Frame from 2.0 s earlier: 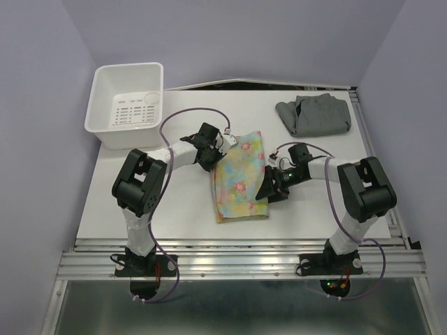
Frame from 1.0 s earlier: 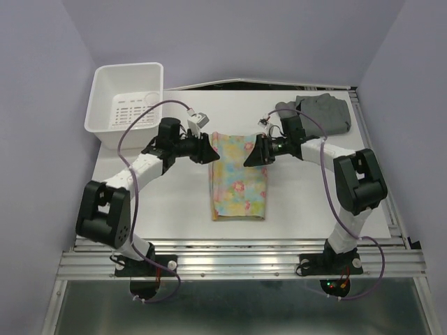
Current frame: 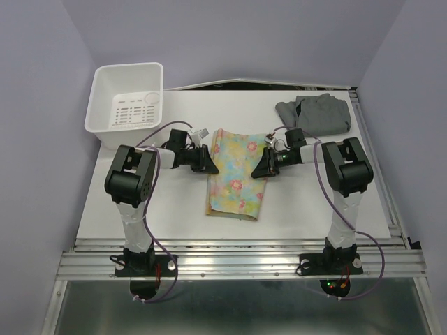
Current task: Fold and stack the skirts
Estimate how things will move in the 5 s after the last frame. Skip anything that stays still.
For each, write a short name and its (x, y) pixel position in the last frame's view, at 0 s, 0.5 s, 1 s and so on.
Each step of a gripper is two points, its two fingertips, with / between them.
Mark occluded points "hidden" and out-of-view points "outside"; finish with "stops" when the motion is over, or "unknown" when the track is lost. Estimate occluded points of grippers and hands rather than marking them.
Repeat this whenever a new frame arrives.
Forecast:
floral pastel skirt: (237, 175) (240, 174) (240, 174) (240, 174) (238, 174) (237, 175) (237, 179) (238, 186) (241, 188) (237, 191) (236, 191)
robot's left gripper: (217, 171)/(218, 171) (202, 150)/(213, 160) (202, 184)/(200, 207) (223, 199)/(216, 220) (233, 192)/(230, 213) (231, 205)/(231, 208) (231, 214)/(231, 214) (230, 221)/(230, 221) (240, 206)/(240, 206) (241, 176)/(241, 176) (240, 171)/(240, 173)
robot's right gripper: (252, 177)/(254, 177) (252, 165)/(254, 166) (231, 173)/(234, 173) (228, 181)/(230, 182) (227, 182)/(229, 182) (226, 182)/(229, 182) (224, 169)/(229, 169) (232, 137)/(239, 136) (235, 159)/(237, 158) (232, 171)/(233, 170) (232, 172)/(233, 171)

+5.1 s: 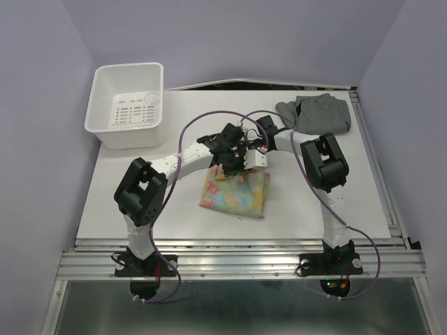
floral pastel skirt: (235, 191) (235, 192) (235, 192) (238, 188) (245, 179) (245, 179) (245, 179) (244, 177) stops
robot's left gripper: (239, 166)/(239, 171) (235, 145)/(238, 154) (233, 164)/(238, 168) (224, 172)/(228, 173) (227, 154)/(232, 155) (228, 148)/(234, 155) (261, 193)/(262, 203) (259, 194)/(259, 204) (258, 196)/(258, 196) stops
robot's right gripper: (232, 172)/(233, 171) (229, 165)/(233, 163) (242, 142)/(248, 141) (245, 190)/(251, 192) (250, 162)/(259, 164) (261, 161)/(275, 164) (276, 168)/(289, 178) (273, 170)/(286, 181) (272, 173)/(284, 184) (268, 174)/(279, 186) (262, 175)/(271, 188)

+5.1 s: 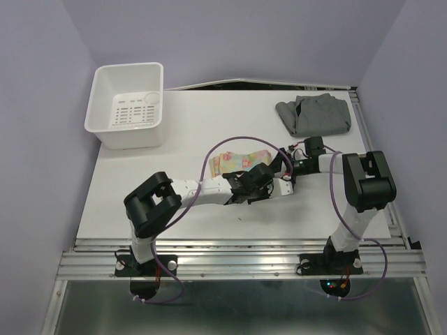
floral pastel skirt: (243, 174) (240, 173) (238, 170) (258, 130) (270, 116) (292, 102) (307, 95) (314, 98) (316, 105) stops
robot's left gripper: (258, 192)/(258, 192) (259, 186)/(259, 186) (259, 180)/(260, 183) (223, 144)/(233, 158) (213, 151)/(223, 164) (213, 152)/(223, 165) (213, 155)/(222, 168) (214, 155)/(223, 168) (214, 157)/(223, 170) (212, 155)/(224, 171) (185, 119)/(204, 130)
robot's right gripper: (261, 175)/(271, 188) (260, 169)/(267, 179) (264, 170)/(264, 170) (271, 129)/(272, 129) (291, 107)/(291, 107) (306, 99)/(307, 99) (322, 91)/(322, 91) (329, 95)/(329, 95) (336, 107)/(336, 107) (333, 106)/(347, 108) (347, 82)/(366, 84)

